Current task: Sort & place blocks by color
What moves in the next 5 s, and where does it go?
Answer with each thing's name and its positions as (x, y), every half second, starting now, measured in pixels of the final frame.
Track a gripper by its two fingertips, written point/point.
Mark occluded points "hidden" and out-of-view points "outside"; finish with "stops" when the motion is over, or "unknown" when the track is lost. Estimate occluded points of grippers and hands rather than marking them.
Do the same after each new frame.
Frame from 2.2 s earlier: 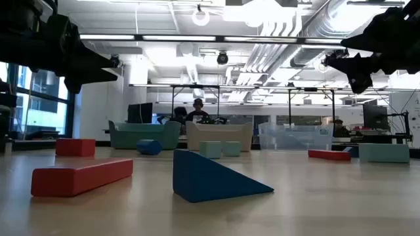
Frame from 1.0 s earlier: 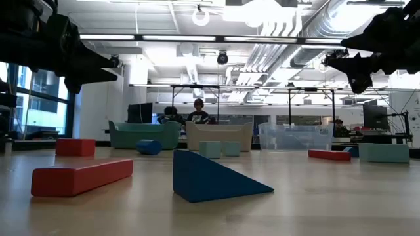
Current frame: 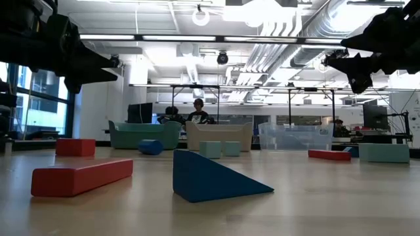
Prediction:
robot's right gripper: (339, 46)/(327, 63) (339, 46)/(327, 63) (339, 46)/(327, 63) (339, 46)/(327, 63) (338, 39)/(327, 57) (345, 12)/(332, 31) outside/(335, 0) outside/(309, 3) (279, 2)/(278, 11) outside/(258, 7) (252, 28)/(255, 34)

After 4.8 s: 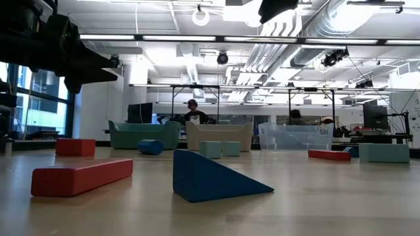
small teal cube: (231, 149) (231, 149) (231, 149) (231, 149) (231, 149) (231, 149) (233, 149) (233, 149) (228, 121) (230, 77) (259, 58)
robot's right gripper: (258, 18)/(260, 24) (247, 46)/(248, 52) (239, 92)/(235, 94) (229, 116)/(226, 117) (231, 137)/(227, 136) (232, 145)/(229, 144) (230, 148)/(228, 147) (231, 147)/(231, 147) (224, 117)/(224, 117) (229, 76)/(231, 76) (261, 51)/(265, 49)

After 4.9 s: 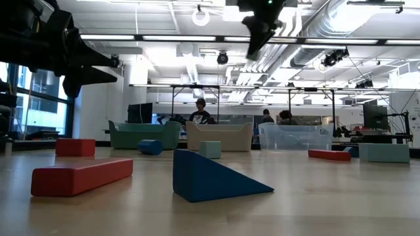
small teal cube: (253, 54) (284, 74) (289, 105) (292, 123) (297, 136) (299, 143) stops
robot's left gripper: (115, 75)/(115, 66) (115, 77)/(116, 67) (114, 77)/(116, 67) (114, 77)/(116, 67) (114, 78)/(116, 67) (114, 77)/(116, 67) (114, 78)/(117, 66) (115, 61)/(115, 45) (111, 52)/(109, 38) (127, 50)/(123, 39) (114, 89)/(106, 83)
robot's right gripper: (253, 54)/(256, 53) (290, 71)/(295, 69) (283, 109)/(288, 110) (290, 125)/(295, 126) (294, 141)/(299, 140) (295, 145)/(301, 145) (289, 137)/(298, 136) (284, 117)/(293, 117) (271, 81)/(281, 85) (264, 69)/(274, 73) (262, 67)/(272, 71)

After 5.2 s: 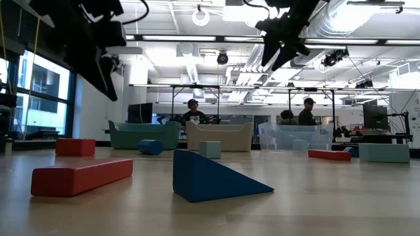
short red block: (75, 147) (75, 147) (75, 147) (75, 147) (76, 147) (83, 143) (114, 119) (145, 95) (158, 90) (154, 99) (157, 114)
robot's left gripper: (113, 98)/(105, 94) (123, 104)/(116, 99) (92, 124)/(79, 122) (86, 138)/(72, 138) (80, 150)/(65, 152) (76, 152)/(75, 152) (95, 136)/(95, 136) (150, 94)/(150, 94) (166, 90)/(166, 90) (158, 97)/(159, 97) (163, 114)/(163, 114)
robot's right gripper: (262, 67)/(272, 71) (262, 67)/(272, 71) (262, 67)/(271, 71) (262, 67)/(271, 71) (262, 67)/(271, 71) (262, 67)/(271, 71) (257, 63)/(265, 68) (247, 51)/(252, 59) stops

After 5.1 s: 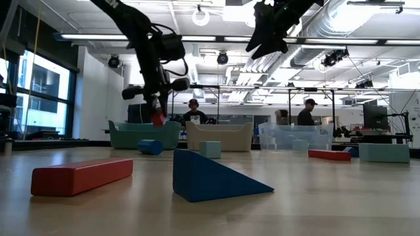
short red block: (157, 117) (155, 127) hidden hidden hidden hidden hidden hidden hidden hidden hidden
robot's left gripper: (163, 117)/(164, 117) (162, 131)/(162, 131) (160, 134)/(165, 133) (162, 129)/(169, 128) (170, 103)/(176, 100) (174, 54)/(179, 49) (160, 35)/(163, 26) (152, 19)/(154, 7) (148, 13)/(151, 0) (142, 20)/(147, 9) (141, 24)/(147, 14)
robot's right gripper: (246, 52)/(252, 59) (246, 52)/(252, 59) (246, 52)/(252, 59) (246, 52)/(252, 59) (244, 42)/(247, 52) (241, 14)/(241, 31) outside/(246, 7) outside outside (230, 2)/(216, 28) (234, 88)/(209, 105)

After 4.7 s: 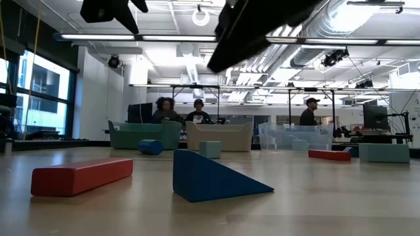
blue wedge block: (213, 178) (210, 178) (208, 177) (205, 176) (201, 173) (192, 156) (191, 106) (204, 94) (213, 92) (213, 106) hidden
robot's left gripper: (141, 24)/(147, 14) (141, 24)/(147, 14) (137, 35)/(143, 28) (142, 46)/(148, 41) (144, 58)/(150, 55) (146, 72)/(151, 69) (148, 74)/(153, 72) (156, 72)/(161, 69) (172, 63)/(177, 59) (179, 57)/(184, 53) (178, 59)/(184, 54)
robot's right gripper: (234, 42)/(215, 66) (234, 120)/(208, 130) (221, 144)/(199, 148) (211, 144)/(195, 145) (211, 180)/(197, 176) (189, 163)/(188, 164) (192, 99)/(195, 101) (202, 91)/(204, 92) (211, 94)/(213, 95) (209, 99)/(212, 100) (214, 125)/(217, 126)

